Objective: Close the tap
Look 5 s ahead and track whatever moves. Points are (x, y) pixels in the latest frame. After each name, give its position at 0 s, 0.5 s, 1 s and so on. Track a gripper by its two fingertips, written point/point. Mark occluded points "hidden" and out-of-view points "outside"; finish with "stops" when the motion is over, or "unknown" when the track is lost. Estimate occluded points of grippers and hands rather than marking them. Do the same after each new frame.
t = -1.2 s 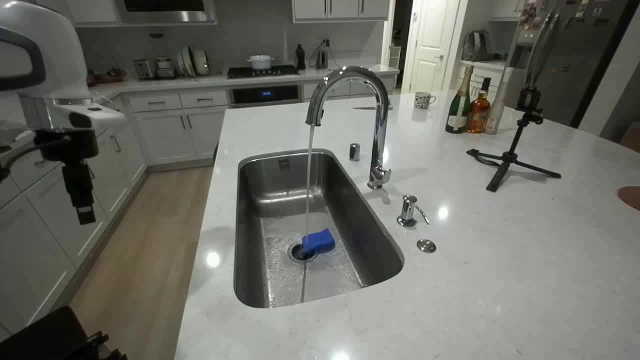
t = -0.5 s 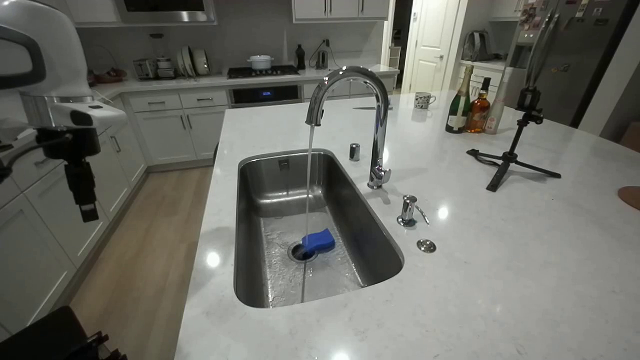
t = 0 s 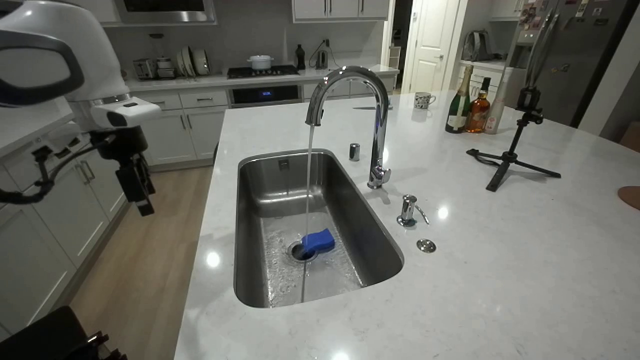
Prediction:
gripper: (150, 212)/(150, 194) (201, 221)/(208, 201) (239, 231)/(251, 208) (283, 236)/(289, 211) (330, 220)/(326, 198) (359, 205)/(352, 185) (369, 196)/(362, 178) (382, 193)/(372, 177) (392, 191)/(380, 177) (398, 191)/(385, 177) (408, 190)/(398, 180)

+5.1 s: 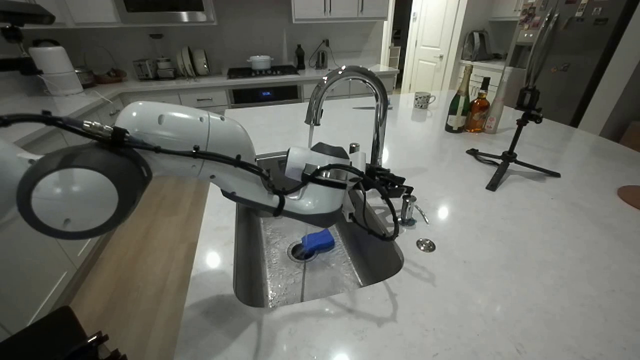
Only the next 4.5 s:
gripper: (409, 190)/(401, 181) (402, 184)/(402, 184) (395, 177)/(395, 176) (392, 173)/(392, 173) (392, 173)/(392, 173) (386, 174)/(386, 174) (382, 176)/(382, 176) (382, 181)/(380, 180) (374, 182)/(366, 177) (361, 183)/(351, 176)

